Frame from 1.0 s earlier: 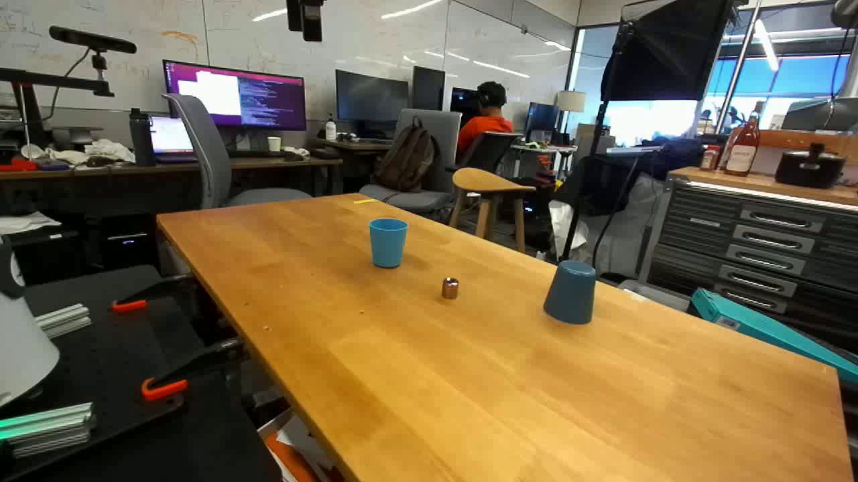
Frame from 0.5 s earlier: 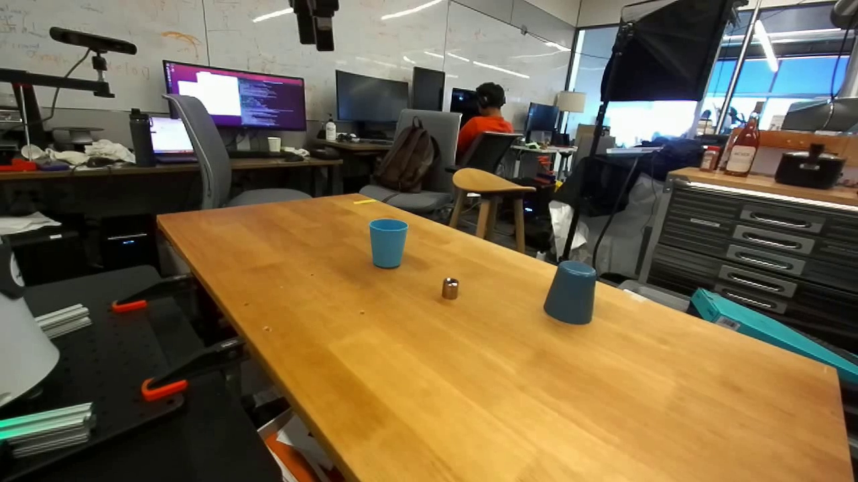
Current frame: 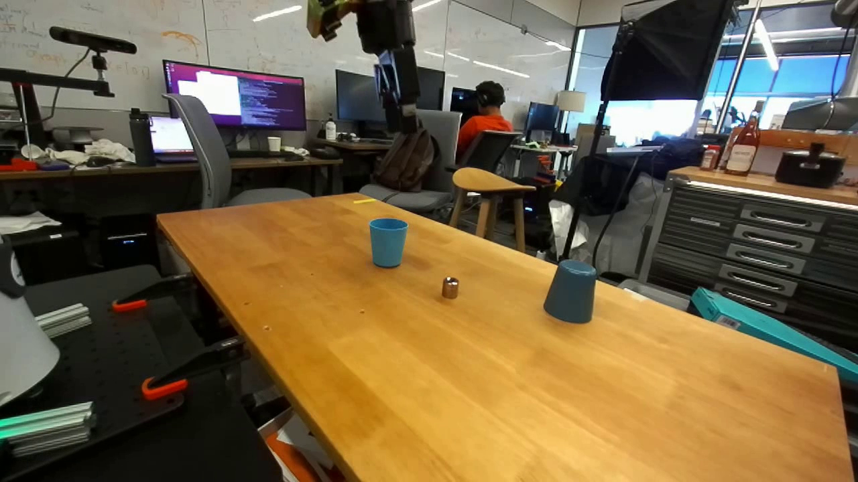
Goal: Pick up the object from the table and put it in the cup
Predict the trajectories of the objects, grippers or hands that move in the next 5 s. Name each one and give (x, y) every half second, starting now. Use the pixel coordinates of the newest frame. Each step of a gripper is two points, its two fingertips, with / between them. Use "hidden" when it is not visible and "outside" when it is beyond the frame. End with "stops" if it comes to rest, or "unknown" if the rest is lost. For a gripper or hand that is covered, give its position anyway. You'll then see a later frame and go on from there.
small shiny metal cylinder: (450, 288) (450, 288) (450, 288) (450, 288) (450, 288) (449, 285) (439, 239) (393, 200) hidden hidden hidden
gripper: (411, 134)/(396, 133) (446, 232)/(432, 226) (447, 271)/(436, 259) (445, 290)/(437, 273) (450, 300)/(444, 285) (450, 295)/(447, 289) (442, 246)/(438, 240) (394, 208)/(390, 203) (388, 217)/(384, 211) (390, 234)/(382, 224) (397, 204)/(396, 203)

